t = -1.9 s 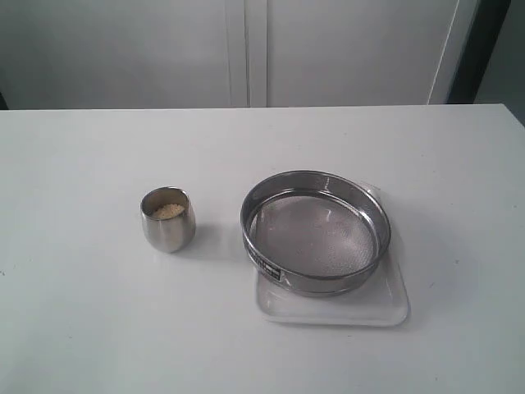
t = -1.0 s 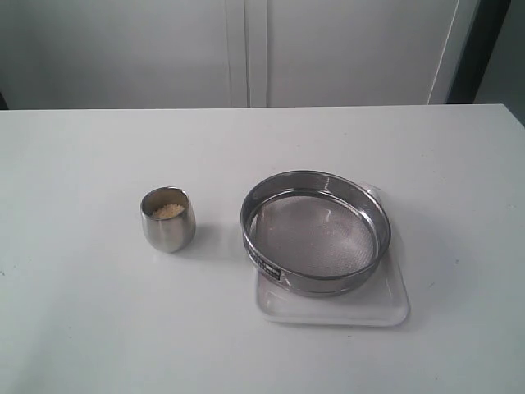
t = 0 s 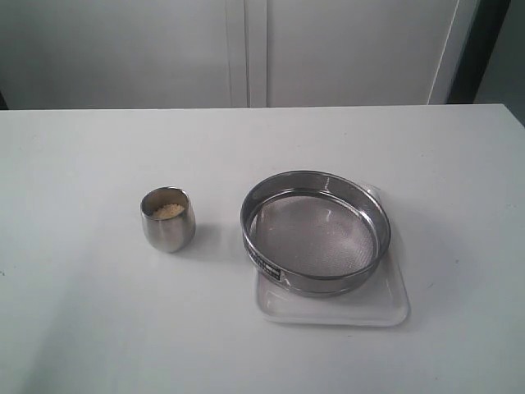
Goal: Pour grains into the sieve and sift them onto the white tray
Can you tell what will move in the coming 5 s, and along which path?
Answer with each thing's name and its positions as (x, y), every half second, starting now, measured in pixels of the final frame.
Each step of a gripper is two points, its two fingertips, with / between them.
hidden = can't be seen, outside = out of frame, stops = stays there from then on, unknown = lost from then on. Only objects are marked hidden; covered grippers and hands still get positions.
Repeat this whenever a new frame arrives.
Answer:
robot's left gripper: outside outside outside outside (68, 184)/(71, 184) (122, 204)/(125, 205) (127, 201)/(129, 202) (143, 219)/(145, 221) (144, 226)/(146, 228) (120, 209)/(167, 241) (120, 209)/(166, 241)

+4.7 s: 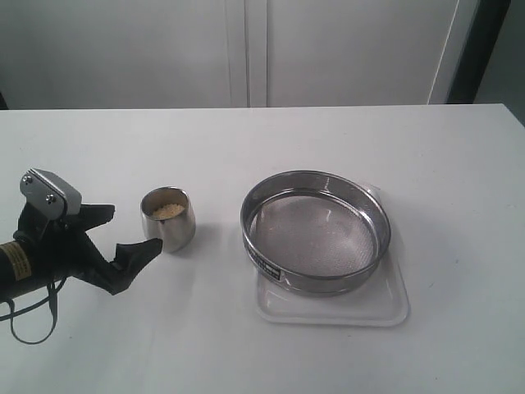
small steel cup: (168, 219) (168, 217) (168, 214) (167, 211) (167, 210) (168, 210) (170, 209) (171, 207) (170, 185) (161, 158) (148, 135)
yellow and white grains: (168, 214) (168, 212) (168, 209) (167, 206) (167, 205) (168, 205) (170, 204) (171, 202) (170, 181) (161, 155) (148, 132)
robot's left gripper: (120, 209)/(167, 241) (122, 198)/(168, 231) (134, 206)/(176, 237) (146, 203)/(185, 233) (175, 182)/(212, 216) (176, 193)/(213, 225) (179, 196)/(209, 222) (179, 196)/(209, 222) (183, 176)/(212, 201) (180, 153)/(211, 177) (159, 133)/(195, 160)

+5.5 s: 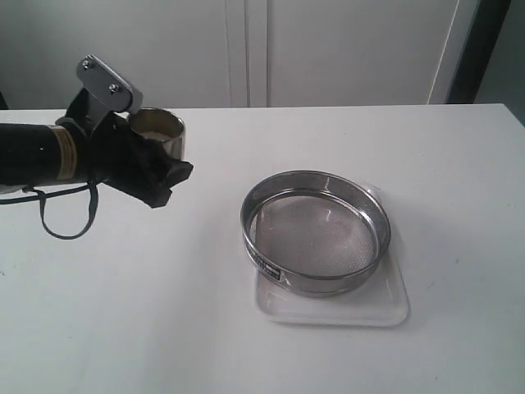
small steel cup: (156, 143) (181, 117) (213, 128) (244, 150) (246, 165) (254, 170) (258, 169) (262, 167) stops
yellow and white grains: (155, 140) (181, 113) (217, 124) (255, 143) hidden hidden hidden hidden (306, 237) (302, 237) (302, 238)
robot's left gripper: (161, 139)/(200, 173) (181, 104)/(224, 143) (211, 113)/(251, 153) (243, 123)/(272, 174) (246, 138)/(271, 190) (264, 140)/(278, 197) (265, 143)/(272, 199) (273, 140)/(273, 197) (270, 135)/(266, 192) (274, 145)/(265, 202) (275, 145)/(264, 201)

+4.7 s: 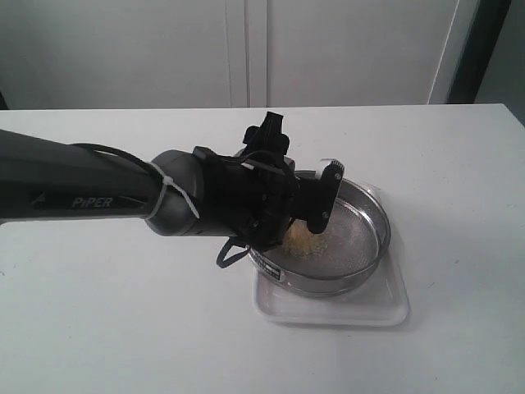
small steel cup: (266, 169) (262, 170) (259, 170) (259, 167) (263, 159) (267, 151) (258, 146) (253, 148) (243, 145) (215, 142) (173, 135)
robot's left gripper: (277, 143)/(267, 200) (275, 146)/(263, 202) (274, 144)/(260, 199) (284, 142)/(261, 193) (295, 134)/(265, 182) (303, 125)/(267, 171) (297, 121)/(263, 168) (269, 124)/(255, 180) (247, 115)/(265, 175) (199, 110)/(241, 153) (156, 118)/(206, 144)

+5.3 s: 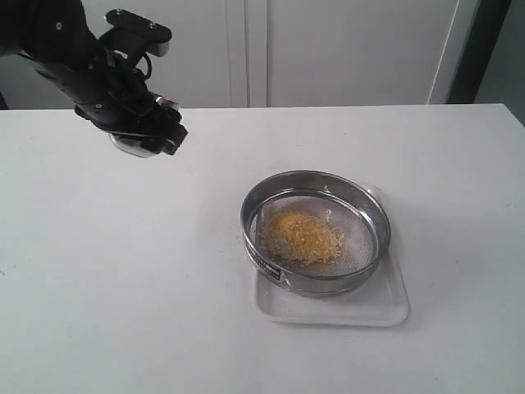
small steel cup: (145, 126) (109, 116) (93, 98) (71, 96) (59, 120) (75, 146) (104, 157) (119, 166) (127, 173) (127, 174) (119, 174)
robot's left gripper: (122, 105)/(175, 127) (83, 99)/(140, 115) (73, 82)/(133, 95) (50, 76)/(113, 84) (42, 114)/(105, 119) (66, 137)/(124, 143) (103, 143)/(153, 148) (106, 155)/(153, 158) (115, 163)/(159, 165) stops

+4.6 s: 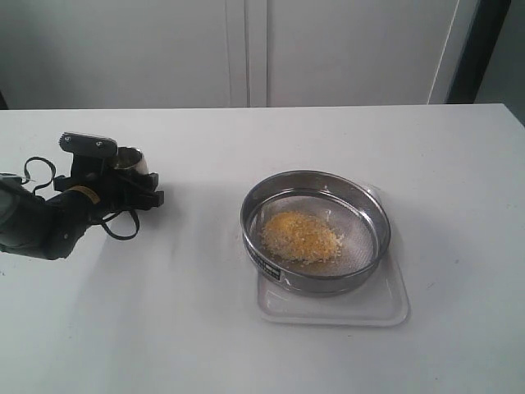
small steel cup: (127, 174) (117, 174) (110, 174) stops
robot's left gripper: (114, 162)/(159, 166) (111, 159)/(157, 164) (85, 157)/(141, 162) (90, 154)/(145, 159) (81, 118)/(140, 122) (87, 110)/(91, 110) (55, 163)/(59, 163) outside outside outside outside

